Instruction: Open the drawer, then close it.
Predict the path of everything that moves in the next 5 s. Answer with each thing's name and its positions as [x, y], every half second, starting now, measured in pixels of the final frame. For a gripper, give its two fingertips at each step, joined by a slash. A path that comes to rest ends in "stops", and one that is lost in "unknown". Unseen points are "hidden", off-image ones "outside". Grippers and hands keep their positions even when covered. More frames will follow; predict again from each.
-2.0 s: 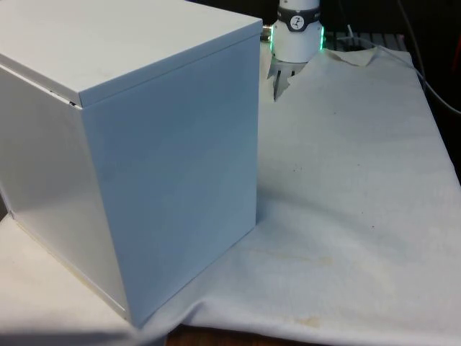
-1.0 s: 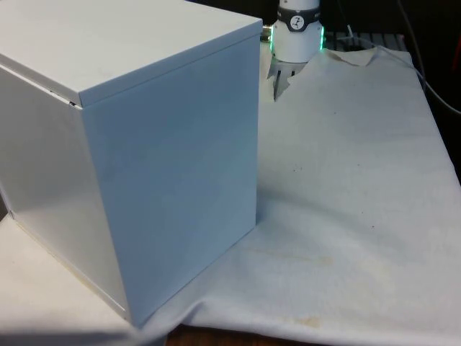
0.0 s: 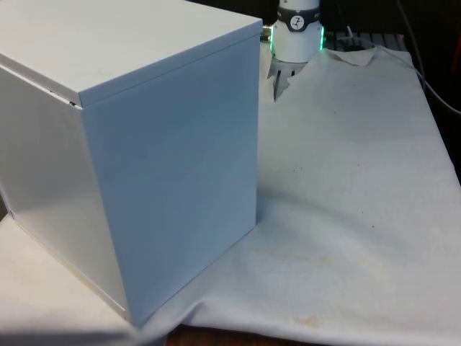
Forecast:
robot gripper: outside outside [264, 6]/[215, 0] [257, 10]/[209, 0] [250, 14]/[203, 0] [243, 18]/[197, 3] [237, 24]/[192, 9] [232, 30]/[188, 15] [226, 34]/[185, 19] [220, 35]/[183, 22] [206, 34]/[192, 29]

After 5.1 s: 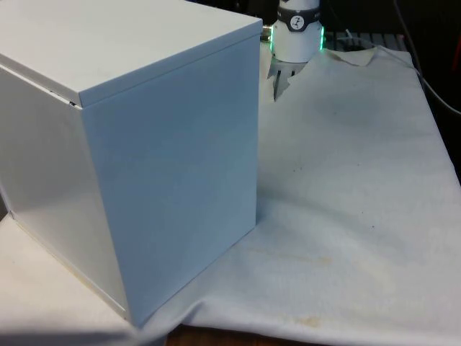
white drawer: hidden hidden hidden hidden hidden hidden hidden [167, 53] [180, 47] [199, 41] [215, 37]
robot gripper: [203, 33]/[194, 30] [201, 33]/[194, 30] [200, 32]/[194, 30] [200, 32]/[194, 30] [199, 30]/[193, 27] [197, 28]/[192, 26] [200, 28]/[194, 25] [212, 25]/[206, 23] [226, 19]/[220, 17] [241, 15]/[236, 12] [255, 12]/[249, 10]

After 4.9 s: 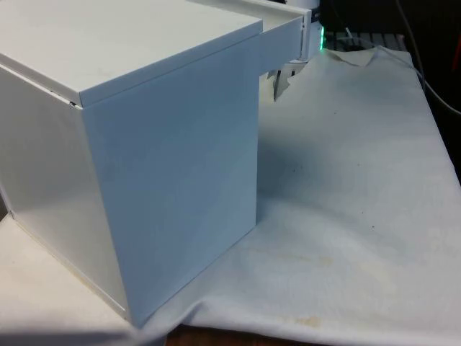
white drawer: [213, 37] [223, 35] [228, 32] [230, 30] [230, 28] [230, 26] [229, 32] [226, 42] [225, 47] stops
robot gripper: [253, 12]/[247, 10] [261, 10]/[256, 8] [265, 6]/[259, 4] [267, 5]/[261, 3] [267, 3]/[261, 1] [267, 1]/[261, 0] [274, 7]/[256, 0] [283, 15]/[250, 0] [285, 19]/[250, 3] [283, 23]/[252, 6] [280, 28]/[255, 9]

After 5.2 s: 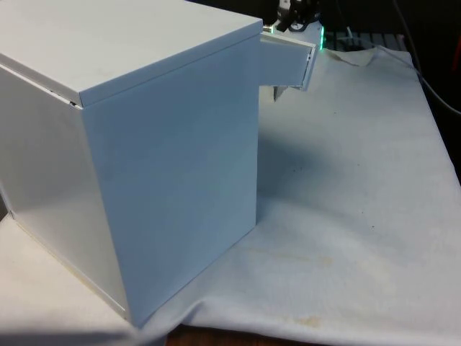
robot gripper: [279, 30]/[256, 10] [284, 36]/[261, 17] [293, 41]/[265, 24] [304, 45]/[273, 29] [308, 48]/[275, 32] [308, 48]/[275, 32] [303, 48]/[276, 34] [288, 47]/[279, 41] [282, 46]/[276, 42] [274, 45]/[268, 41] [266, 43]/[260, 39]

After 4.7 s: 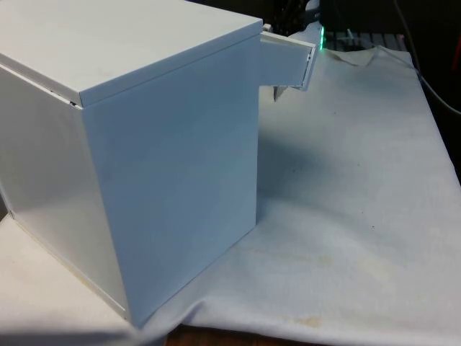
white drawer: [225, 47] [225, 47] [225, 47] [225, 46] [223, 46] [220, 45] [215, 45] [209, 45] [202, 45] [196, 45] [189, 44]
robot gripper: [271, 45]/[264, 41] [263, 42]/[257, 38] [257, 38]/[250, 34] [254, 33]/[247, 29] [252, 30]/[245, 26] [250, 27]/[243, 24] [246, 26]/[239, 22] [241, 24]/[234, 20] [237, 22]/[231, 18] [233, 20]/[227, 16] [229, 17]/[223, 14]

